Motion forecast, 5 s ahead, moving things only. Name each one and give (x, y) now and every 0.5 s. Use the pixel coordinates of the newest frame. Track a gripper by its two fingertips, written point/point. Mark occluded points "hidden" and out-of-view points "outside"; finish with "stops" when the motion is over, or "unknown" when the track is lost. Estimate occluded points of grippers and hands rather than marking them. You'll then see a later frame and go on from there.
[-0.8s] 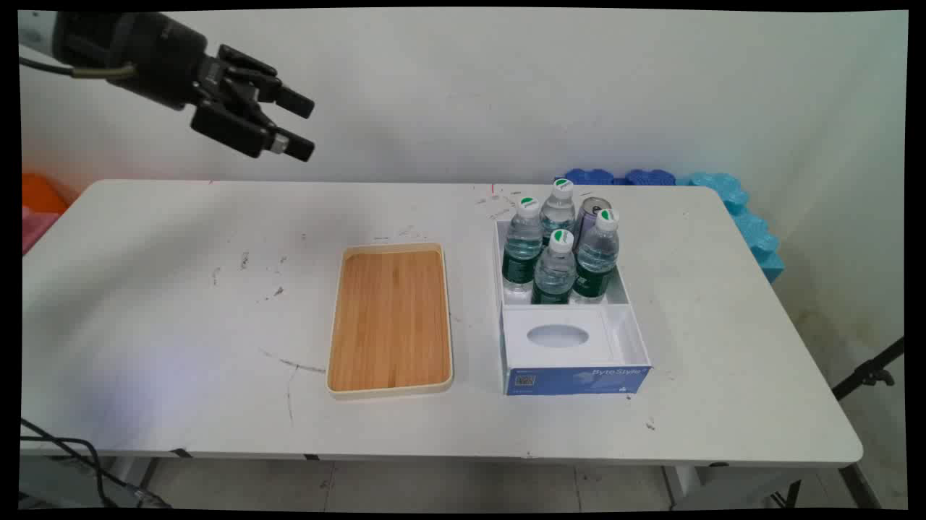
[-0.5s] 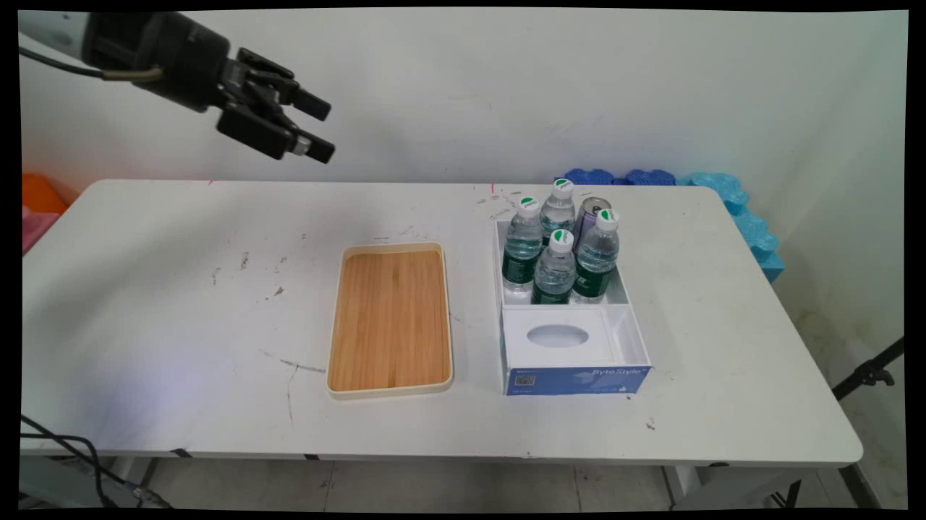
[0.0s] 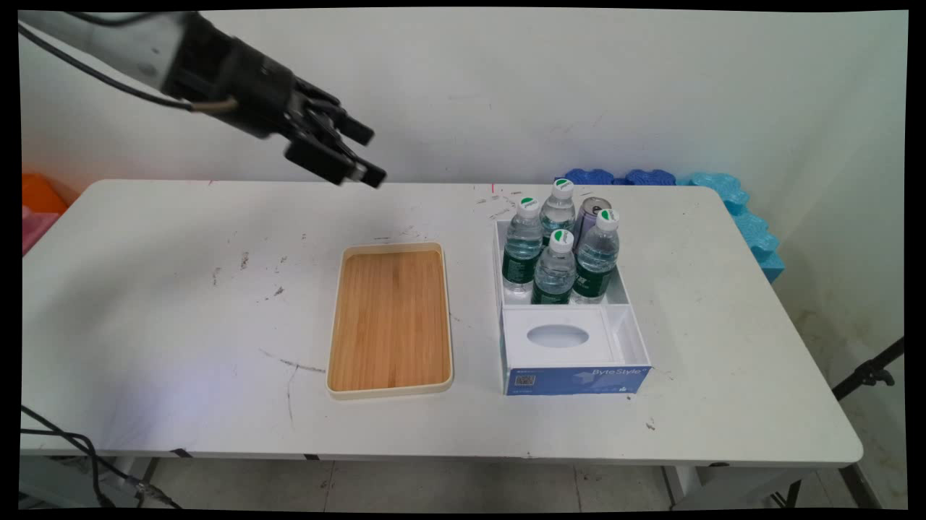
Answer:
water bottle with green label: (522, 248) (522, 248) (522, 248) (522, 248) (522, 248) (523, 246) (524, 238) (516, 208) (482, 165) (434, 169) (412, 196)
black robot gripper: (380, 179)/(370, 137) (437, 198)/(420, 158) (477, 220)/(459, 180) (508, 238)/(492, 197) (524, 244)/(509, 204) (534, 245)/(522, 210) (540, 237)/(531, 211) (531, 207)/(521, 180) (495, 163)/(485, 136) (446, 167)/(436, 140) (424, 195)/(415, 168)

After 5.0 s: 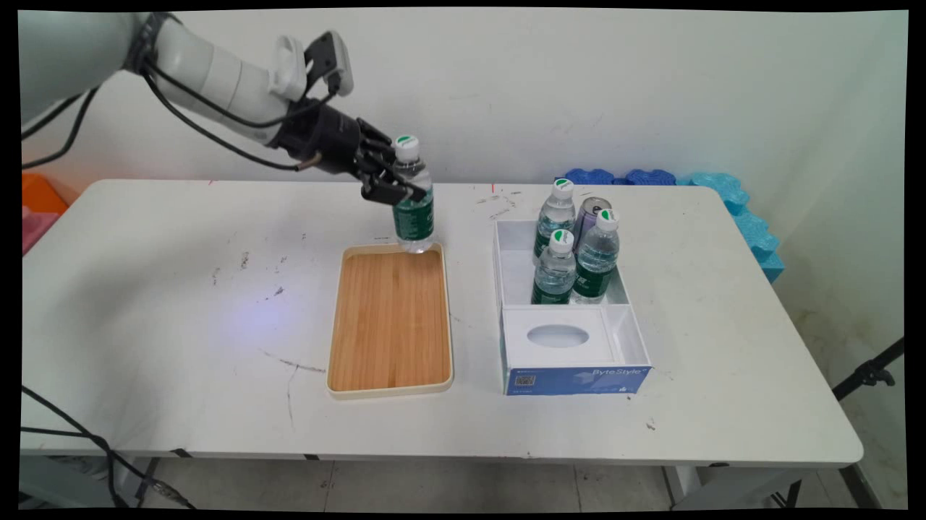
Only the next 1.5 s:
water bottle with green label: (412, 196) (405, 221) (406, 233) (408, 241)
black robot gripper: (424, 195)/(415, 168) (418, 219)/(410, 192) (419, 233)/(411, 204) (421, 241)/(412, 212)

